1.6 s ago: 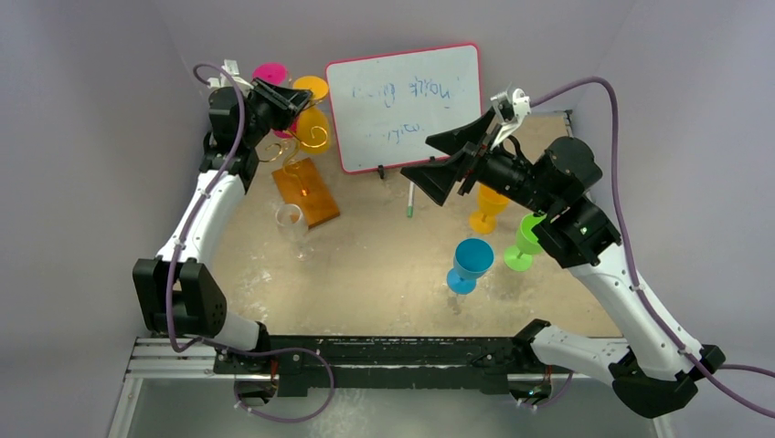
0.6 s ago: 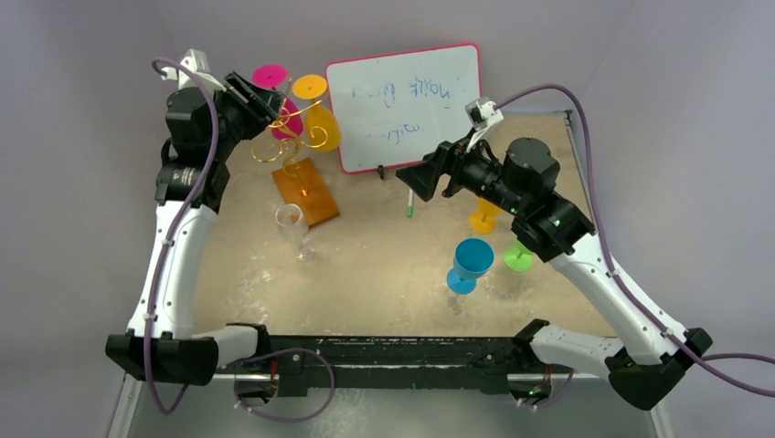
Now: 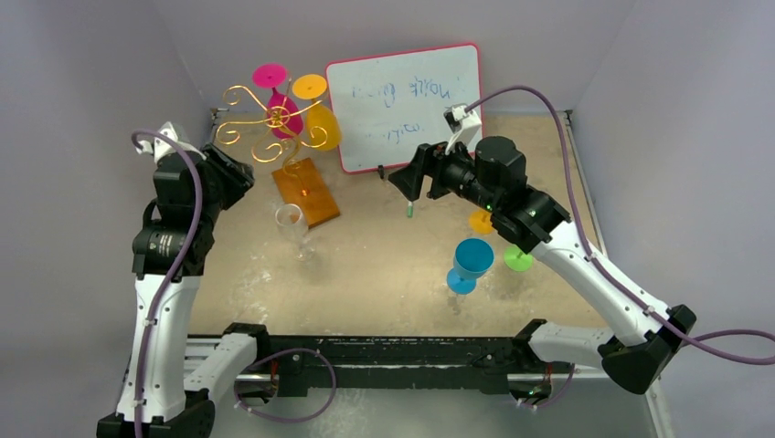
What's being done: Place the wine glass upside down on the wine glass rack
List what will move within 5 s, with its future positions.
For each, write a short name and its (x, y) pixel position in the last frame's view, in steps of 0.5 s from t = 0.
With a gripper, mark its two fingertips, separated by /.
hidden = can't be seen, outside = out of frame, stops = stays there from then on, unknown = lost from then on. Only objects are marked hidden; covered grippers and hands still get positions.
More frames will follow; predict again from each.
clear wine glass: (294, 230) (294, 230) (294, 230) (294, 229) (301, 229) (311, 227) (329, 226) (341, 226) (344, 225) (347, 221) (351, 217)
robot's left gripper: (235, 178)/(248, 167) (260, 216)/(270, 206) (272, 224)/(279, 217) (274, 223)/(277, 220) (273, 228)/(276, 226) (285, 223)/(287, 222) (302, 218)/(304, 217) (312, 216)/(314, 216) (314, 215)/(316, 215) (317, 213)/(319, 212) (313, 207)/(320, 204)
robot's right gripper: (390, 175)/(417, 166) (395, 175)/(422, 165) (394, 176)/(421, 166) (394, 176)/(421, 165) (389, 182)/(416, 168) (375, 211)/(394, 183) (381, 247)/(382, 213) (388, 258)/(382, 242) (386, 250)/(385, 248) (386, 254)/(382, 246) (381, 257)/(381, 256)

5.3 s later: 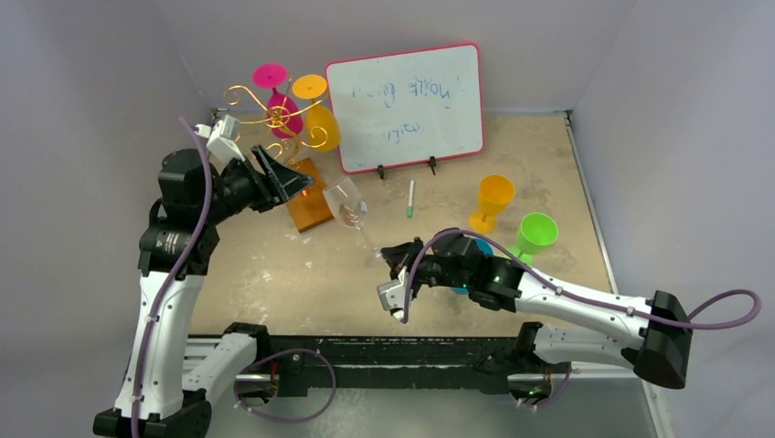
clear wine glass: (354, 214) (355, 202) (356, 189) (356, 181) (352, 189) (346, 182) (340, 165) (335, 148) (326, 140) (317, 137) (312, 135)
robot's left gripper: (298, 183)/(312, 178) (297, 158)/(310, 163) (314, 169)/(322, 180) (325, 174)/(329, 180) (335, 179)/(336, 180) (336, 177)/(337, 178) (336, 147)/(337, 146) (333, 119)/(333, 118) (325, 107)/(326, 106) (315, 110)/(316, 109) (307, 105)/(308, 104)
robot's right gripper: (381, 253)/(381, 253) (370, 226)/(370, 225) (364, 200)/(364, 199) (352, 197)/(353, 197) (347, 200)/(348, 200) (352, 197)/(365, 192) (373, 191)/(395, 181) (383, 190)/(404, 181) stops

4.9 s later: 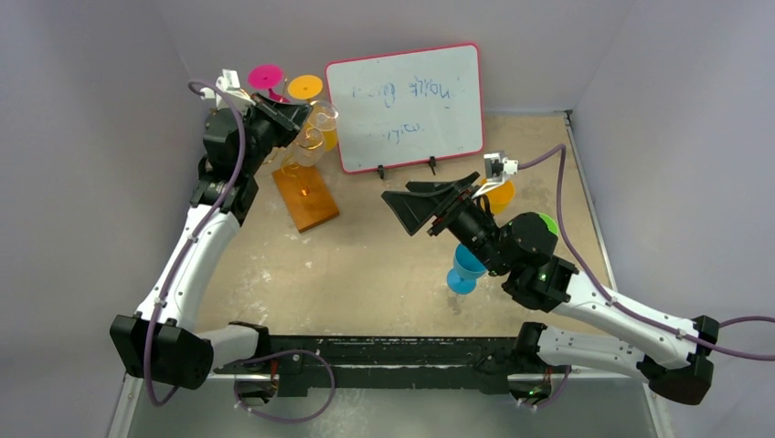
clear wine glass: (312, 136) (310, 135) (308, 142) (310, 149) (316, 156) (315, 160) (316, 162) (325, 164) stops
robot's left gripper: (308, 107)/(309, 106) (305, 103)/(306, 102) (294, 112)/(294, 111) (299, 118)/(300, 117) (311, 125)/(312, 124) (309, 126)/(315, 119) (303, 127)/(316, 118) (291, 117)/(309, 109) (262, 136)/(289, 129) (271, 159)/(298, 159) (278, 158)/(303, 163)
robot's right gripper: (385, 192)/(407, 182) (384, 192)/(407, 182) (386, 193)/(408, 183) (383, 195)/(407, 185) (385, 195)/(411, 189) (406, 192)/(433, 191) (427, 212)/(460, 218) (425, 231)/(458, 235) (442, 251)/(462, 252) (450, 254)/(460, 254) (453, 251)/(453, 251)

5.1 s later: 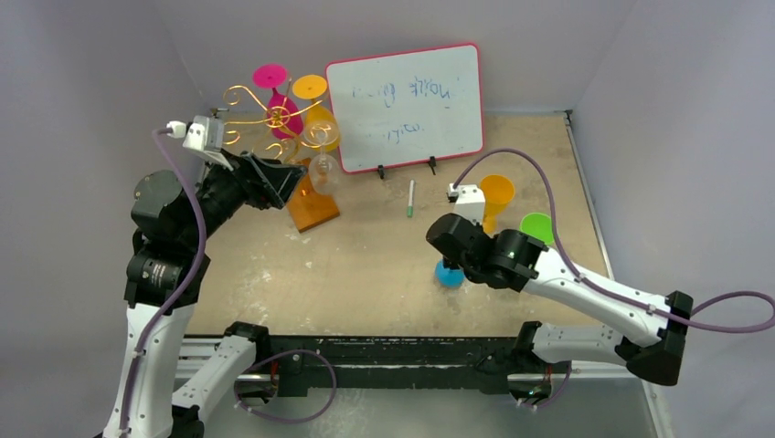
blue wine glass: (461, 255) (431, 230) (398, 212) (367, 208) (360, 214) (350, 209) (321, 165) (291, 122) (248, 95) (198, 95) (183, 115)
robot's left gripper: (281, 159)/(305, 165) (292, 162)/(314, 175) (307, 184)/(325, 208) (317, 219)/(324, 251) (319, 225)/(323, 256) (322, 243)/(322, 248) (321, 245)/(322, 248) (311, 194)/(312, 197) (276, 94)/(278, 95) (226, 71)/(228, 70) (211, 95)/(213, 94)
robot's right gripper: (451, 246)/(451, 246) (431, 226)/(432, 226) (403, 204)/(403, 203) (379, 206)/(379, 205) (367, 212)/(367, 212) (369, 197)/(369, 197) (362, 193)/(380, 174) (391, 194)/(418, 168) (398, 195)/(425, 171) (407, 198)/(434, 174) (404, 198)/(432, 175)

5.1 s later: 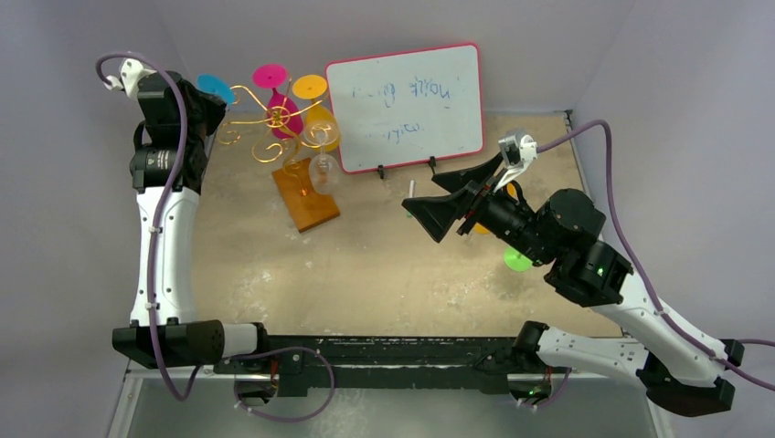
blue wine glass: (196, 119) (220, 131) (232, 121) (236, 117) (236, 114) (237, 111) (233, 110) (231, 109) (229, 110) (232, 118) (244, 126)
robot's left gripper: (215, 99)/(217, 97) (234, 109)/(234, 107) (243, 99)/(244, 97) (250, 96)/(251, 94) (248, 89)/(249, 87) (242, 89)/(242, 87) (237, 88)/(237, 87) (229, 84)/(229, 83) (229, 90)/(229, 88) (227, 97)/(227, 95) (227, 109)/(227, 104)

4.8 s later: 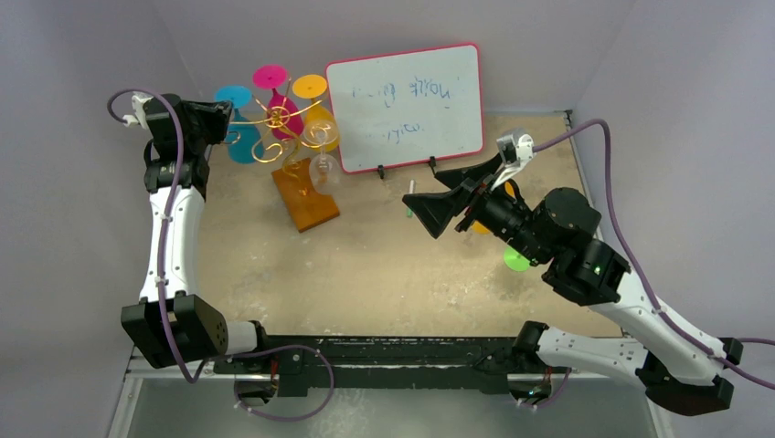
orange wine glass: (492, 202) (492, 202) (492, 202) (492, 202) (492, 202) (493, 202) (490, 200) (459, 196) (411, 203) (390, 209) (377, 210)
robot's left gripper: (227, 106)/(227, 103) (214, 122)/(219, 104) (213, 134)/(236, 117) (277, 153)/(300, 154) (289, 159)/(311, 164) (291, 157)/(313, 164) (292, 157)/(314, 166) (298, 159)/(319, 179) (314, 189)/(327, 222) (326, 210)/(330, 245) (332, 221)/(332, 250)
robot's right gripper: (405, 194)/(435, 172) (409, 190)/(446, 177) (433, 188)/(467, 183) (475, 180)/(491, 179) (479, 191)/(489, 190) (479, 194)/(480, 193) (483, 186)/(483, 186) (454, 190)/(455, 190) (426, 201)/(426, 201) (417, 198)/(417, 198) (397, 201)/(397, 201)

